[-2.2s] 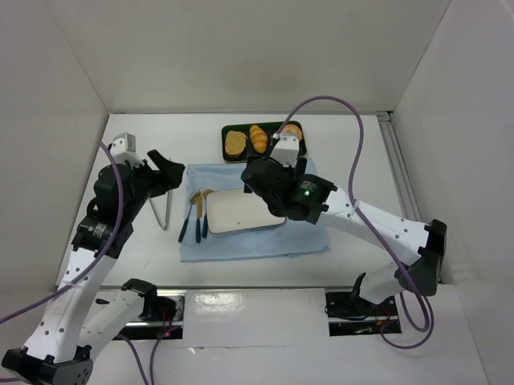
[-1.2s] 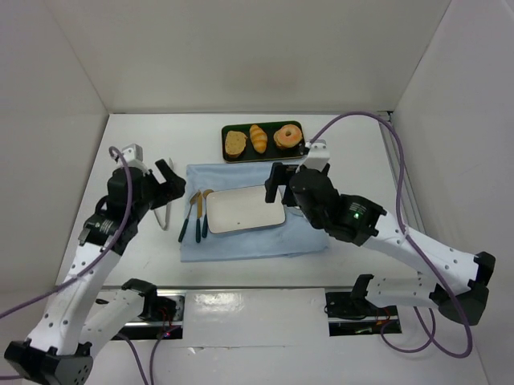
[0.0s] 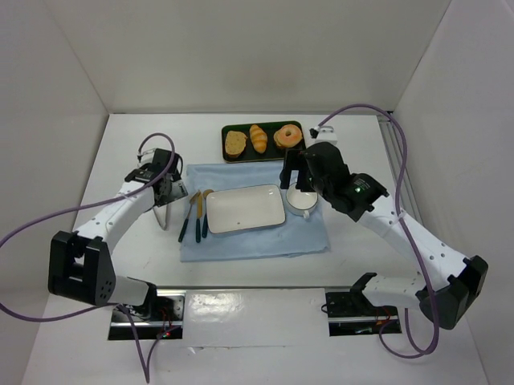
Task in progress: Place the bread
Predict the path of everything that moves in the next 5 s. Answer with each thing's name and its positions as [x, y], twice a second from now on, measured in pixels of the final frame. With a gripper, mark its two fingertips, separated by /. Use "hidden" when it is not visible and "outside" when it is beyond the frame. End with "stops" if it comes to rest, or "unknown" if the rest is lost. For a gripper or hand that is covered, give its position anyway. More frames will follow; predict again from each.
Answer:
metal tongs: [160, 195] [160, 195] [160, 195] [160, 194] [159, 187] [174, 168] [223, 143] [260, 144] [268, 137] [265, 138] [263, 138]
robot's left gripper: [152, 206]/[177, 195] [150, 212]/[173, 201] [148, 217]/[171, 207] [152, 209]/[174, 200] [159, 206]/[171, 201] [160, 172]/[167, 168] [224, 158]/[231, 157] [254, 145]/[262, 145] [257, 149]/[269, 149] [255, 143]/[267, 143] [252, 147]/[264, 148]
robot's right gripper: [282, 175]/[312, 176] [285, 169]/[314, 171] [290, 159]/[318, 162] [292, 153]/[321, 157] [293, 153]/[322, 157] [291, 154]/[320, 157] [290, 158]/[318, 162] [304, 154]/[333, 159] [314, 151]/[343, 158] stops

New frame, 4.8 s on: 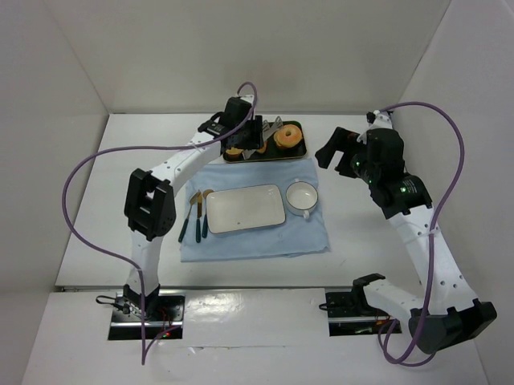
metal tongs: [262, 138] [264, 137] [266, 139] [268, 144] [267, 141] [262, 132] [250, 153] [218, 202] [217, 222] [219, 225] [215, 228]
orange ring-shaped bread: [290, 135] [290, 135] [290, 135] [291, 134] [289, 129] [286, 115] [277, 135] [247, 181] [235, 206] [237, 208] [237, 213]
robot's left gripper: [252, 144]/[264, 145] [253, 146]/[265, 147] [256, 144]/[268, 144] [260, 151]/[270, 152] [262, 152]/[267, 153] [258, 142]/[263, 143] [246, 169]/[251, 170] [213, 208]/[219, 210] [209, 230]/[215, 231] [210, 232]/[217, 233] [202, 232]/[216, 235]
robot's right gripper: [318, 153]/[345, 160] [318, 153]/[345, 160] [318, 153]/[345, 160] [319, 153]/[347, 160] [320, 155]/[347, 163] [317, 156]/[343, 164] [310, 142]/[336, 151] [300, 119]/[325, 128] [291, 122]/[316, 130] [292, 134]/[316, 142] [284, 137]/[308, 143]

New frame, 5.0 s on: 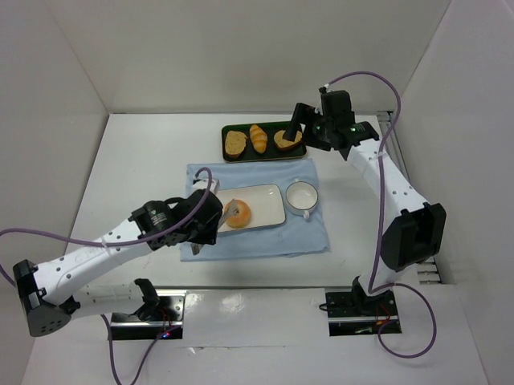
metal tongs: [214, 228] [185, 203] [162, 188] [156, 179] [161, 181] [162, 191] [164, 189] [163, 184] [160, 184] stops
robot's left gripper: [202, 232]/[216, 235] [180, 214]/[192, 214] [154, 204]/[164, 202] [151, 194]/[161, 192] [158, 196]/[167, 194] [159, 204]/[168, 203] [161, 198]/[169, 196] [158, 196]/[167, 195] [150, 197]/[166, 195] [147, 198]/[166, 196] [146, 203]/[167, 200]
robot's right gripper: [284, 137]/[308, 143] [277, 144]/[301, 150] [282, 148]/[306, 153] [284, 154]/[309, 158] [286, 154]/[310, 159] [290, 152]/[314, 157] [293, 150]/[316, 156] stops

